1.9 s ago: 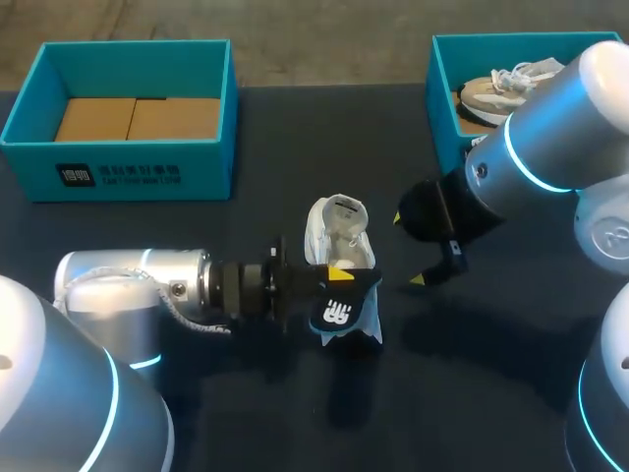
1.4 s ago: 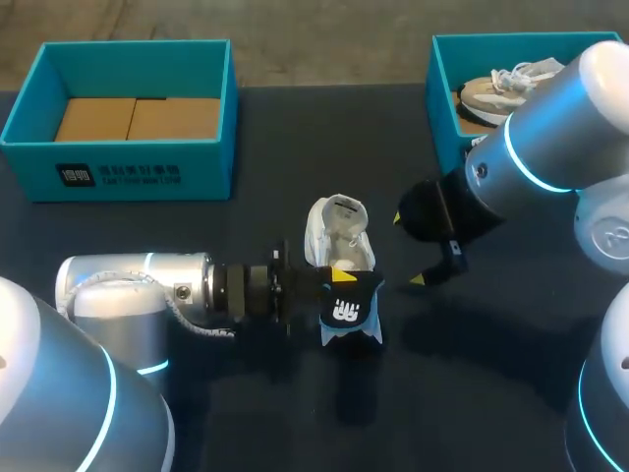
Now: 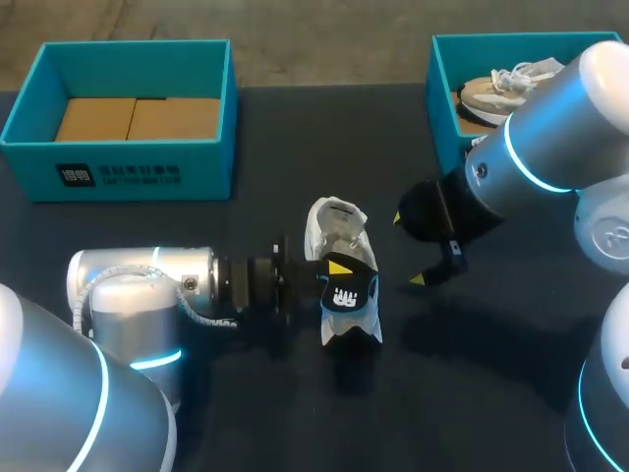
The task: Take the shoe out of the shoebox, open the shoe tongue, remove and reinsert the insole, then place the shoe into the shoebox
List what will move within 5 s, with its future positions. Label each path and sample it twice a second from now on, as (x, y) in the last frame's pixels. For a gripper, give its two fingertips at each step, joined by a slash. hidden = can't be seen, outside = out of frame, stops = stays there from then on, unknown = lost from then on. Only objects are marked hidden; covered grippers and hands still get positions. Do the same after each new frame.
black insole with white logo: (348, 281) (348, 280) (352, 279) (352, 275) (351, 273) (353, 273) (352, 271) (351, 267) stops
robot's left gripper: (350, 273)/(351, 277) (348, 262)/(349, 276) (349, 256)/(350, 272) (349, 271)/(349, 275) (347, 268)/(347, 272) (351, 253)/(350, 276) (353, 272)/(353, 276) (351, 277)/(350, 281) (354, 254)/(352, 277) (358, 270)/(357, 282) (356, 276)/(355, 280)

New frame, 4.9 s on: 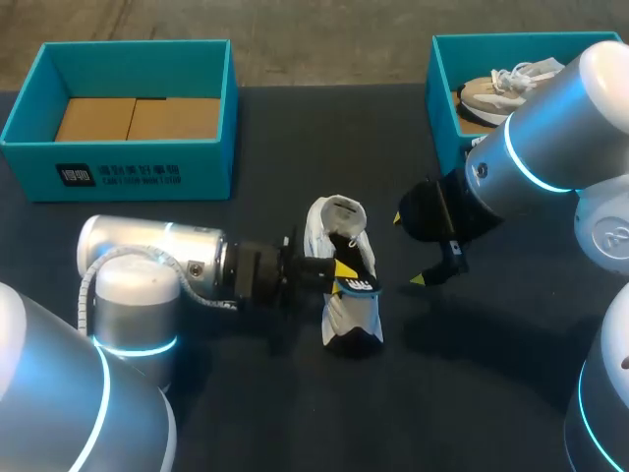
robot's left gripper: (356, 277)/(355, 280) (359, 261)/(357, 282) (361, 273)/(360, 277) (358, 272)/(358, 275) (359, 259)/(355, 278) (357, 272)/(356, 282) (357, 276)/(356, 279) (359, 270)/(356, 284) (354, 276)/(352, 285) (357, 277)/(356, 282) (356, 246)/(347, 288)

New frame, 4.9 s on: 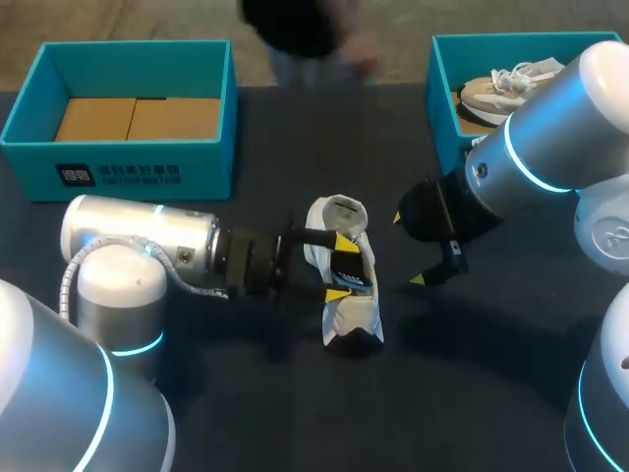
robot's left gripper: (357, 253)/(351, 287) (348, 234)/(330, 286) (344, 216)/(312, 264) (346, 202)/(301, 239) (351, 208)/(297, 229) (361, 211)/(304, 223) (362, 210)/(305, 221) (365, 224)/(307, 224) (360, 253)/(305, 240) (359, 253)/(323, 247) (342, 268)/(341, 268)
robot's right gripper: (416, 277)/(401, 225) (416, 277)/(401, 225) (416, 277)/(401, 225) (418, 278)/(403, 226) (453, 266)/(437, 215) (486, 250)/(468, 198) (521, 233)/(505, 180) (544, 222)/(528, 168) stops

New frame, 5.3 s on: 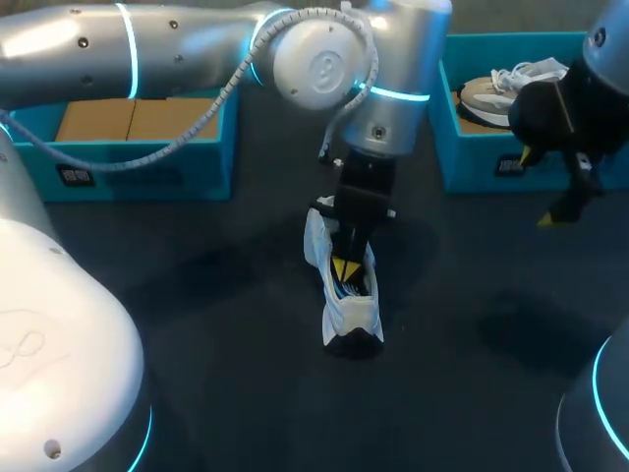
robot's left gripper: (342, 275)/(341, 275) (342, 286)/(341, 286) (344, 303)/(343, 303) (343, 291)/(342, 291) (338, 300)/(337, 300) (343, 305)/(342, 305) (347, 306)/(346, 306) (369, 302)/(368, 302) (348, 285)/(347, 285) (348, 301)/(347, 301) (360, 301)/(359, 302)

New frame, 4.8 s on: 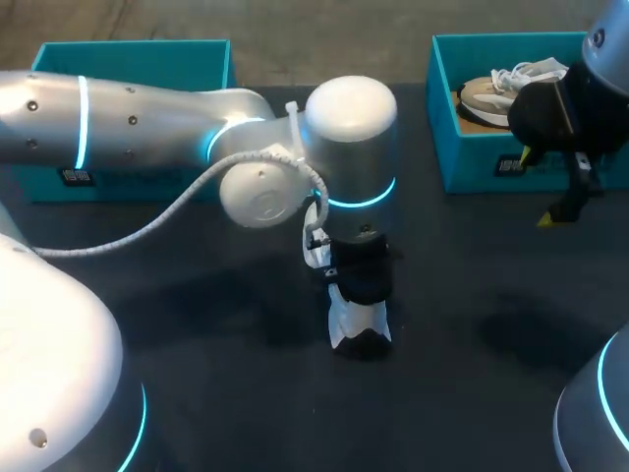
robot's left gripper: (358, 300)/(357, 301) (355, 289)/(354, 289) (347, 256)/(346, 257) (360, 254)/(332, 262) (373, 255)/(323, 267) (385, 243)/(334, 255) (390, 196)/(335, 207) (353, 170)/(316, 179) (352, 190)/(326, 195) (349, 218)/(328, 222) (356, 220)/(336, 224)

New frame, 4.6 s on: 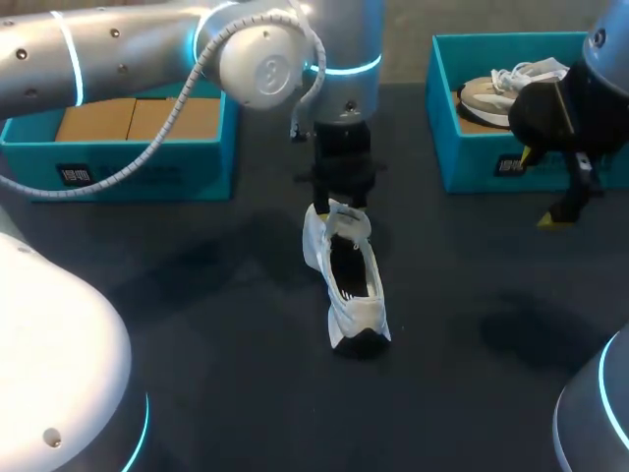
robot's left gripper: (350, 220)/(329, 223) (357, 222)/(336, 225) (363, 236)/(340, 240) (362, 241)/(339, 245) (362, 245)/(338, 250) (360, 255)/(337, 261) (356, 242)/(318, 257) (348, 232)/(303, 256) (348, 232)/(303, 257) (339, 242)/(315, 281) (348, 270)/(353, 319)

